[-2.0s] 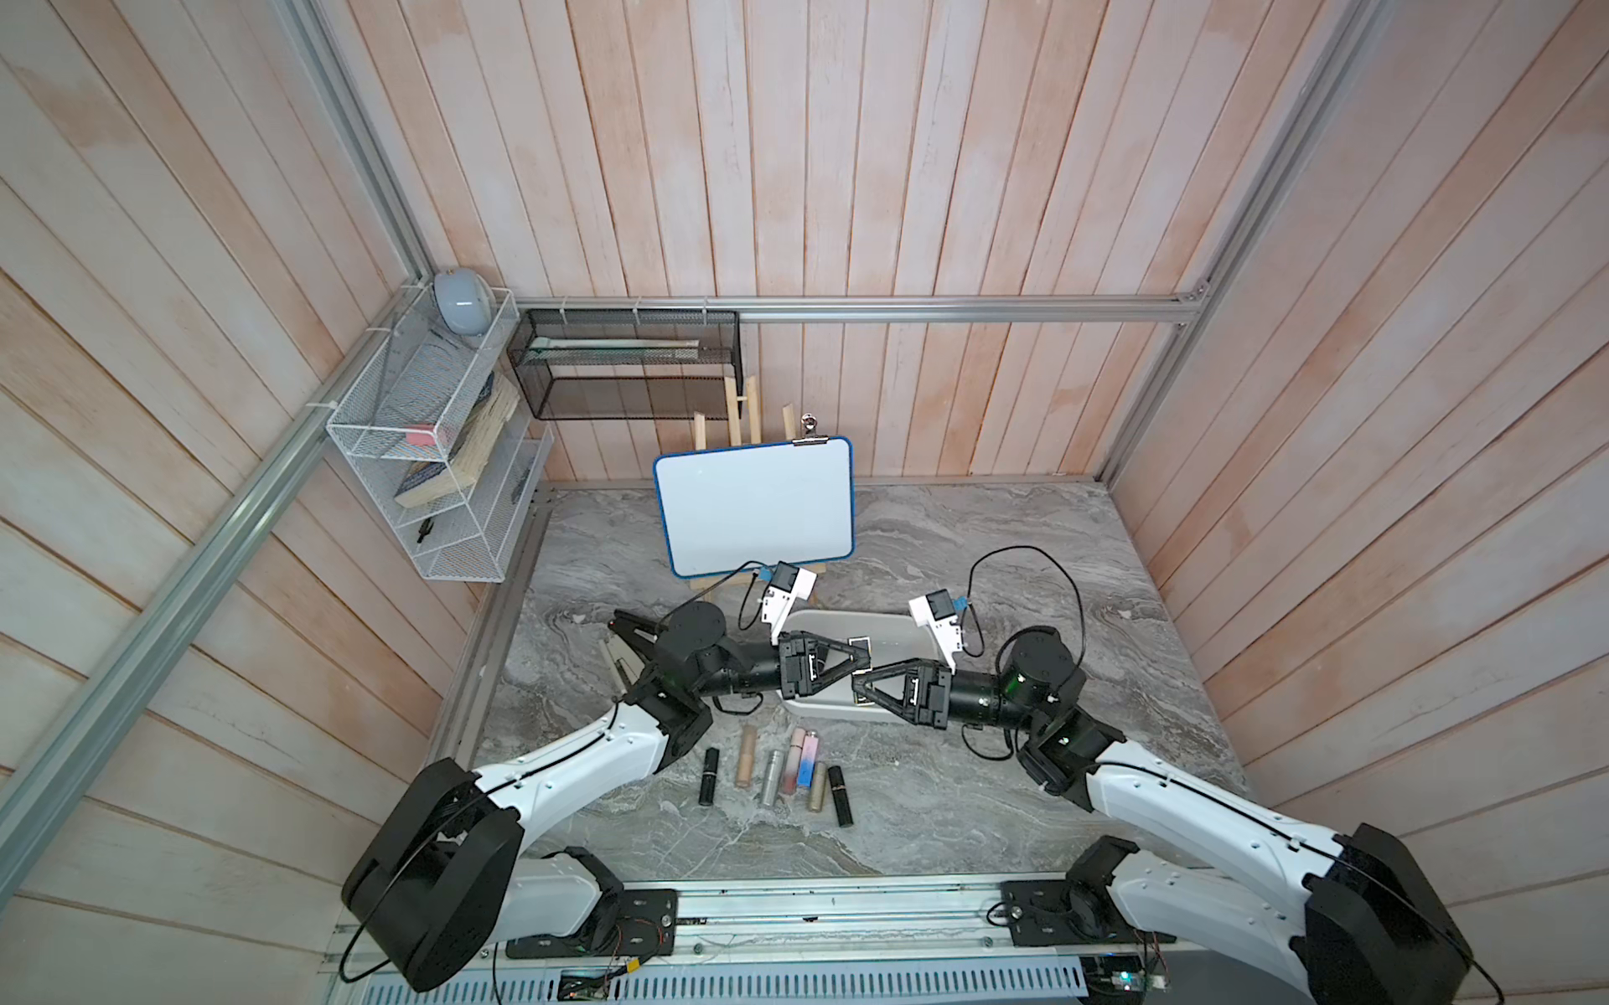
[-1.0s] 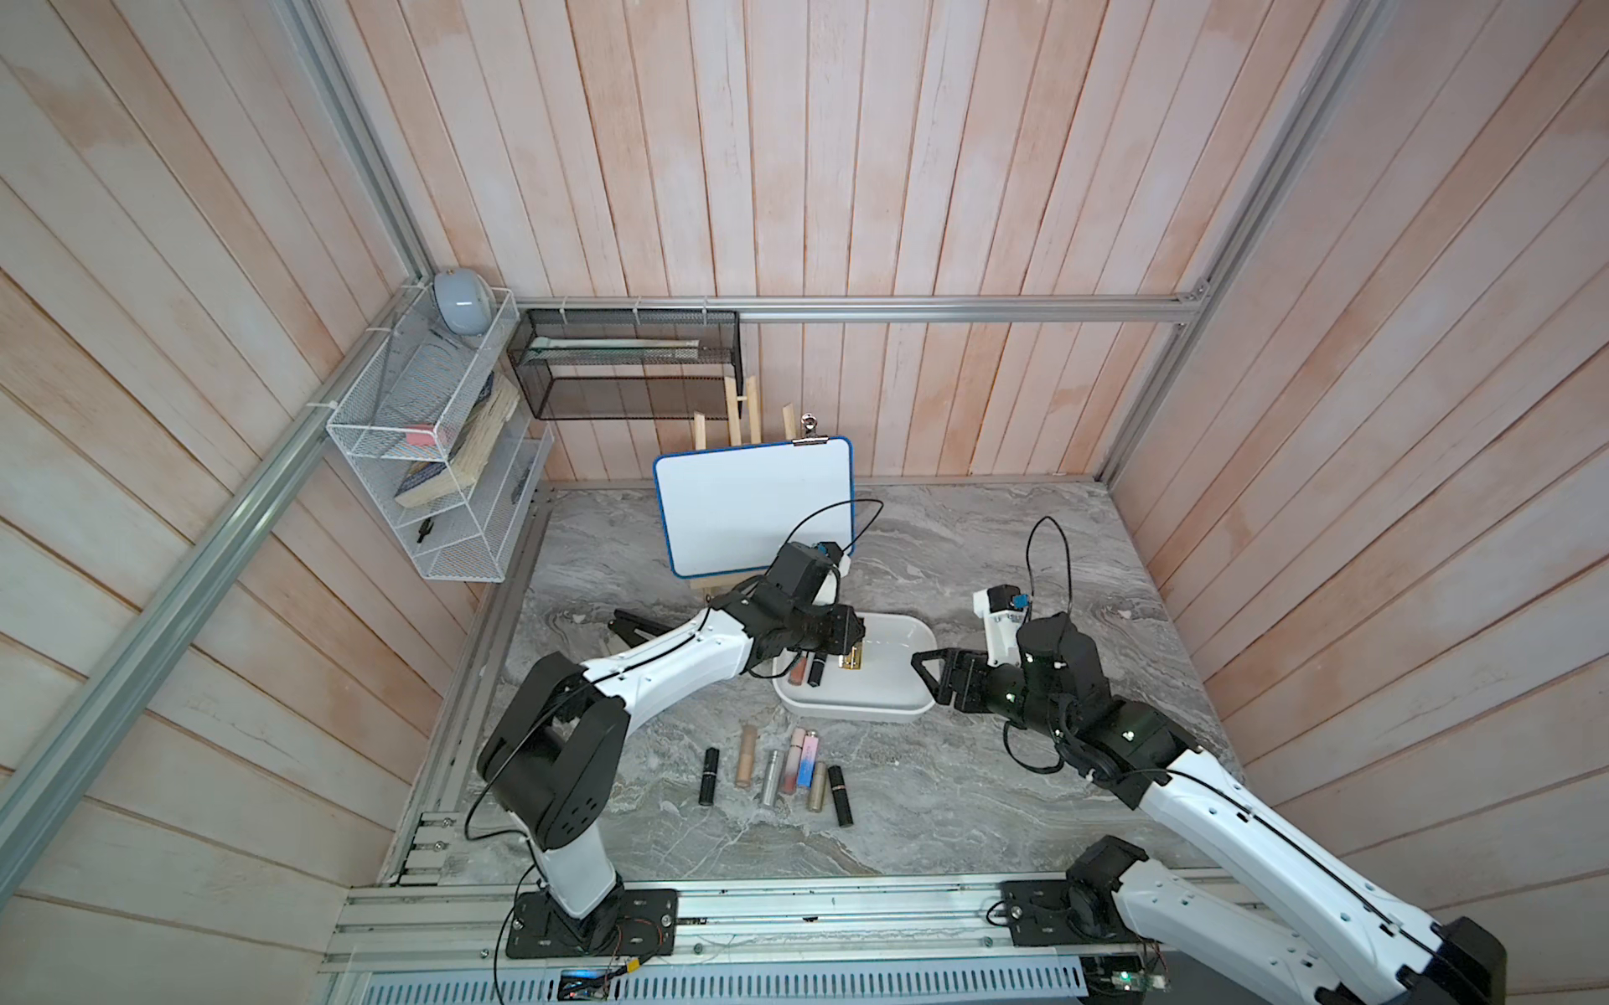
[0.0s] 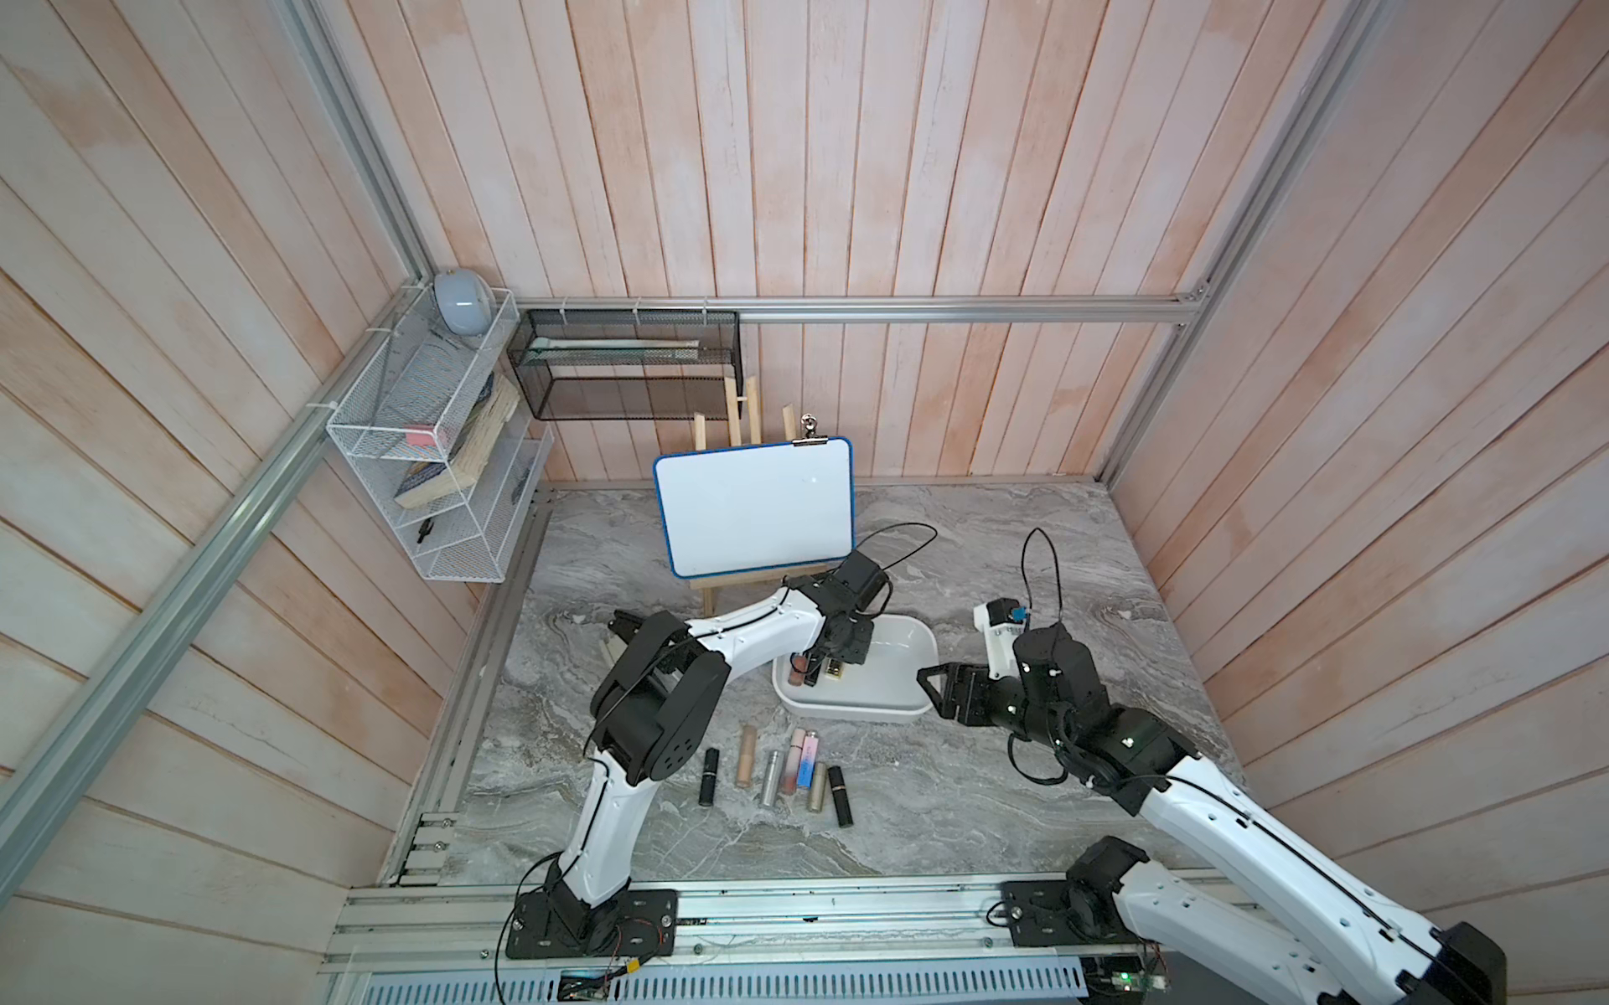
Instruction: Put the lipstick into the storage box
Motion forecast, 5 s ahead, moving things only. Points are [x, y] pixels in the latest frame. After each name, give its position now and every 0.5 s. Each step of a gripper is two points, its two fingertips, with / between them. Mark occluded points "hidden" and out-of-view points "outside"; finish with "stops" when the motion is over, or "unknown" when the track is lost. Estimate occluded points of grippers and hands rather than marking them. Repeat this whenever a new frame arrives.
black lipstick: [840, 796] [840, 796] [840, 796] [840, 796] hidden hidden hidden hidden hidden [878, 685] [866, 671]
silver lipstick: [772, 776] [772, 776] [772, 776] [772, 776] [772, 776] [772, 776] [772, 776] [762, 775] [746, 774] stops
robot's left gripper: [835, 642]/[851, 646] [829, 646]/[853, 653] [833, 619]/[858, 622] [769, 660]/[797, 661] [753, 696]/[780, 694] [758, 693]/[785, 691] [742, 698]/[770, 694] [729, 702]/[759, 698] [735, 696]/[765, 692] [797, 657]/[816, 654] [837, 648]/[850, 654]
robot's right gripper: [920, 674]/[957, 676] [921, 674]/[958, 676] [880, 706]/[919, 700] [825, 767]/[864, 749] [828, 805]/[860, 789] [830, 812]/[856, 798] [835, 814]/[857, 802] [842, 814]/[855, 808] [861, 767]/[874, 763] [885, 691]/[891, 688] [860, 696]/[863, 692]

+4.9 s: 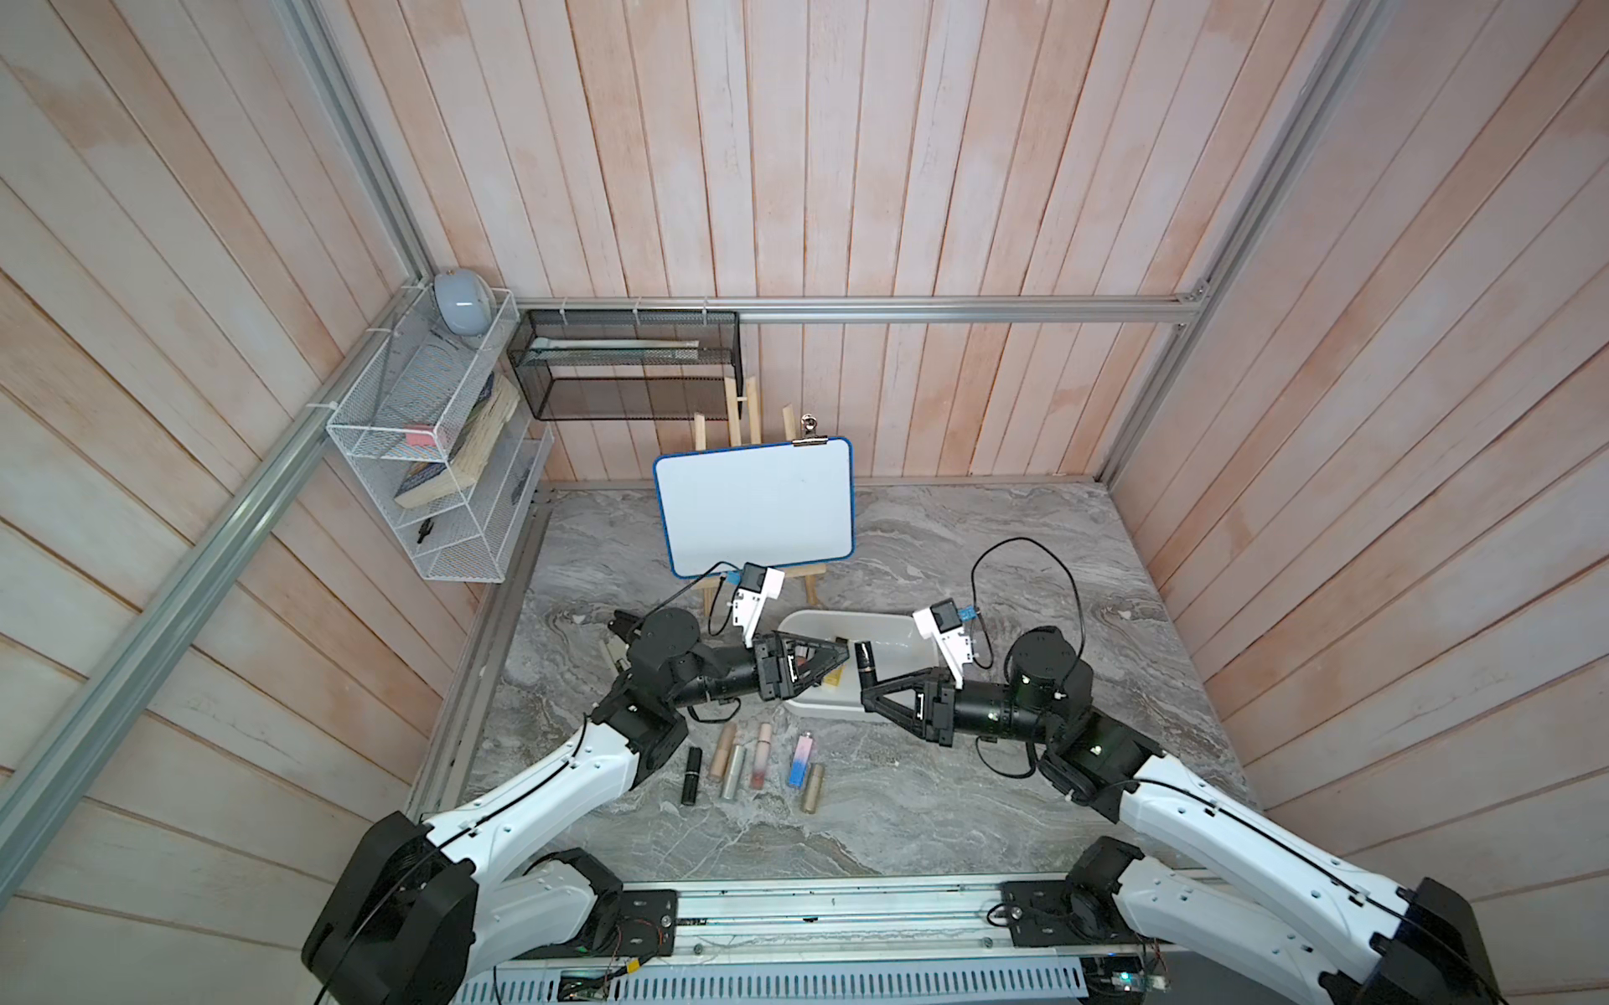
robot's left gripper: [834, 647]/[847, 652] [849, 653]/[861, 663] [857, 662]/[866, 669] [862, 665]/[867, 670] [859, 670]/[865, 673] [847, 633]/[859, 634] [857, 646]/[870, 649] [851, 654]/[864, 659] [847, 658]/[864, 663] [852, 636]/[871, 642] [781, 673]/[809, 679]
robot's right gripper: [863, 695]/[866, 691] [856, 694]/[858, 690] [856, 694]/[858, 690] [856, 694]/[858, 690] [855, 694]/[862, 683] [903, 674]/[929, 673] [921, 690]/[954, 691] [923, 695]/[956, 696] [924, 698]/[957, 698] [916, 699]/[948, 699] [871, 717]/[903, 709]

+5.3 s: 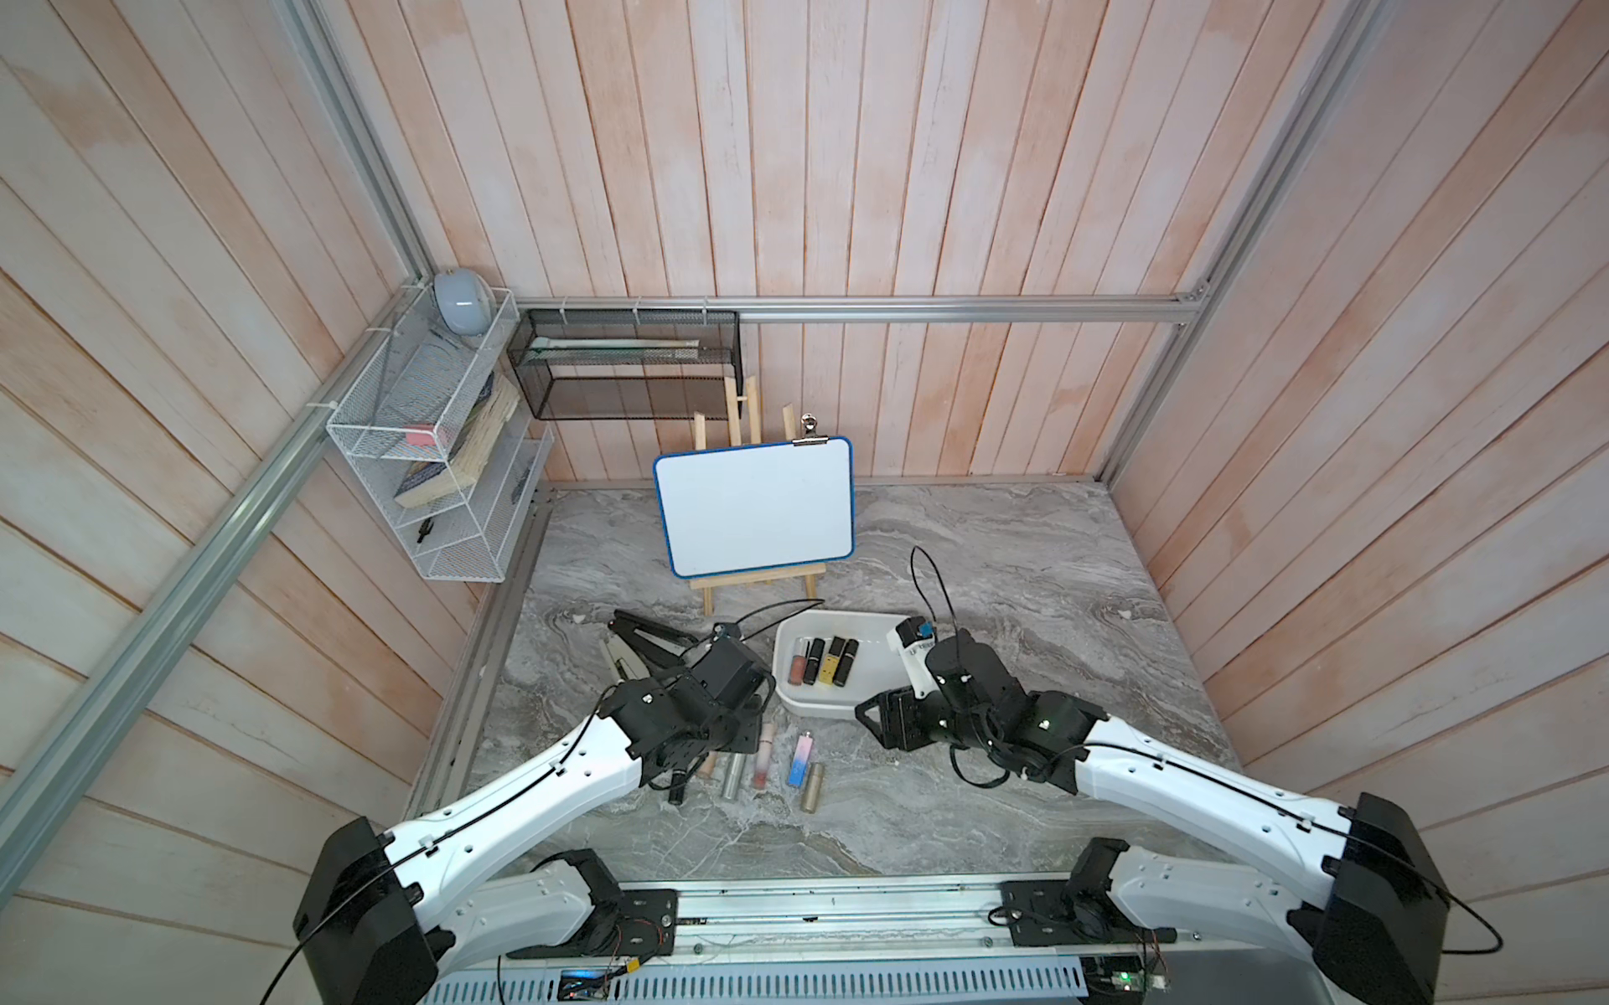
black lipstick with silver band: [679, 776] [679, 776] hidden hidden hidden hidden hidden hidden hidden [807, 683] [859, 668]
robot's left gripper: [725, 716]/[756, 718] [683, 752]/[721, 749] [650, 790]/[693, 778] [653, 794]/[694, 782] [653, 794]/[692, 782] [660, 783]/[691, 773] [667, 781]/[691, 773] [672, 779]/[687, 775] [680, 771]/[695, 766] [743, 710]/[756, 707] [862, 669]/[871, 670]
robot's right gripper: [857, 711]/[890, 702] [858, 710]/[890, 701] [859, 712]/[891, 701] [859, 714]/[891, 702] [856, 717]/[888, 706] [854, 712]/[885, 701] [853, 709]/[885, 698] [855, 706]/[887, 695] [856, 704]/[888, 693] [876, 669]/[903, 666] [895, 642]/[910, 644]

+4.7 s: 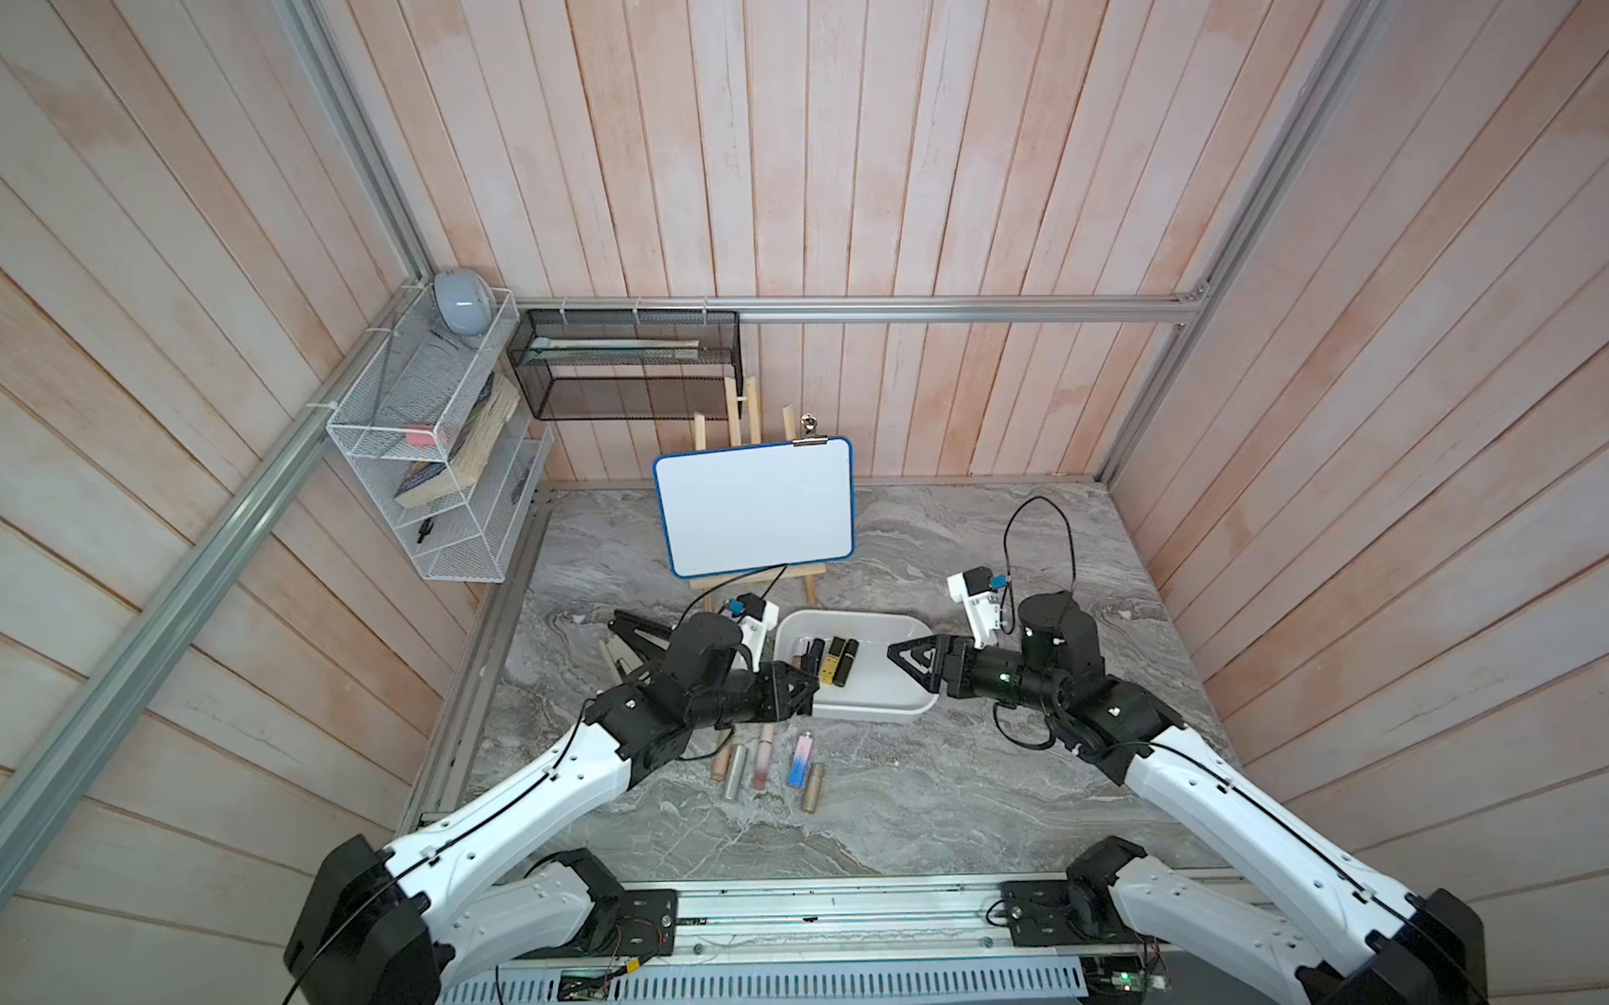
black lipstick with silver band: [807, 683] [869, 667] [882, 671] [883, 669] [884, 667] [886, 660] [884, 658] [876, 666] stops
robot's left gripper: [805, 686]/[817, 685] [882, 666]/[889, 668] [888, 671]/[895, 673] [888, 670]/[895, 673] [884, 668]/[899, 674] [817, 630]/[856, 637] [707, 671]/[768, 663] [676, 708]/[741, 699] [671, 717]/[735, 706] [677, 725]/[738, 717] [687, 735]/[738, 729]
robot's right gripper: [890, 651]/[912, 652] [893, 640]/[905, 642] [888, 647]/[896, 649] [888, 649]/[892, 650] [888, 647]/[892, 648] [888, 632]/[895, 634] [882, 639]/[892, 640] [872, 653]/[882, 655] [863, 648]/[873, 650] [861, 648]/[875, 652] [864, 631]/[879, 635]

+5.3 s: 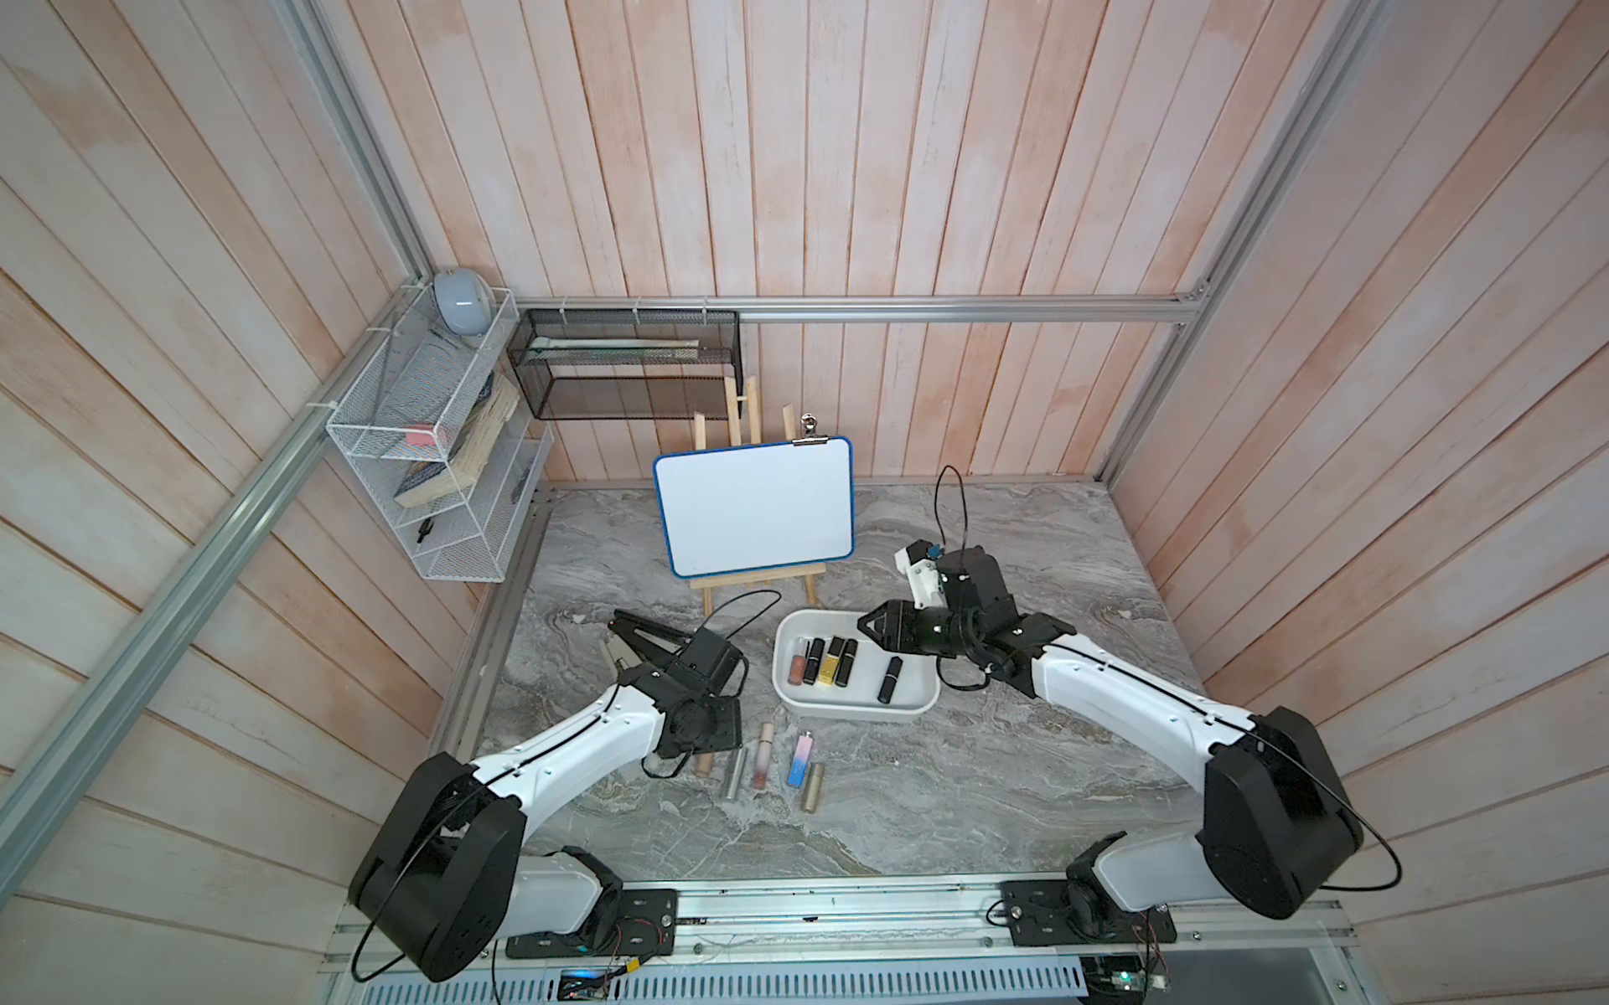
peach lipstick tube: [709, 749] [709, 749] [709, 749] [715, 740] [747, 694] [798, 659] [823, 651] [825, 642] [840, 631] [890, 616] [888, 641]
robot's left gripper: [690, 739]/[733, 733] [690, 746]/[726, 741] [695, 744]/[722, 742] [702, 740]/[716, 739] [725, 693]/[739, 692] [805, 639]/[815, 638] [825, 631]/[833, 629] [828, 632]/[835, 631] [823, 634]/[842, 632] [796, 649]/[830, 652] [740, 684]/[789, 677]
robot's right gripper: [859, 624]/[875, 626] [855, 643]/[872, 644] [857, 642]/[874, 643] [858, 643]/[875, 644] [863, 639]/[880, 640] [857, 647]/[870, 646] [826, 666]/[838, 659] [815, 661]/[823, 657] [818, 653]/[823, 650] [885, 623]/[894, 625] [881, 656]/[891, 658]

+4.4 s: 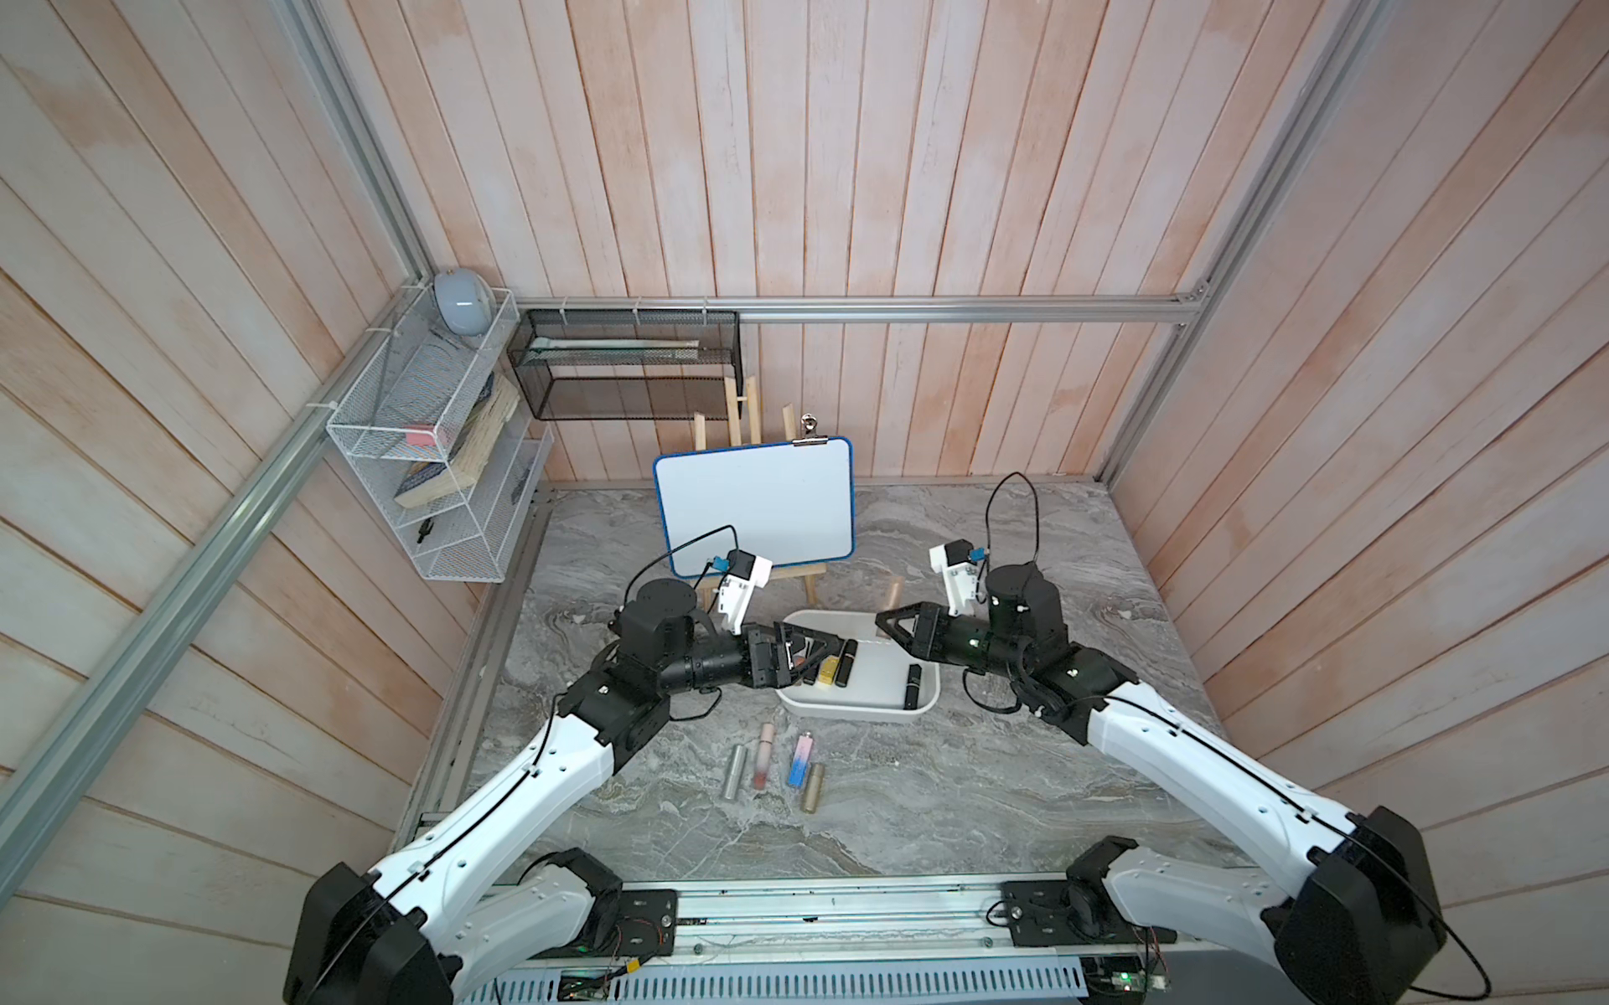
peach lipstick tube: [890, 611] [888, 636] [884, 655] [876, 659] [868, 654] [851, 667] stops
robot's left gripper: [805, 641]/[837, 644] [752, 677]/[798, 672] [712, 707]/[767, 698] [702, 718]/[760, 707] [703, 723]/[760, 712] [704, 727]/[762, 717] [698, 736]/[758, 727] [696, 746]/[747, 740] [706, 760]/[747, 757] [707, 767]/[744, 766] [714, 768]/[739, 768]
robot's right gripper: [878, 618]/[886, 620] [884, 649]/[894, 651] [872, 669]/[882, 671] [865, 671]/[875, 673] [860, 664]/[870, 667] [858, 662]/[872, 666] [861, 642]/[875, 645] [864, 633]/[878, 635] [871, 641]/[885, 643] stops

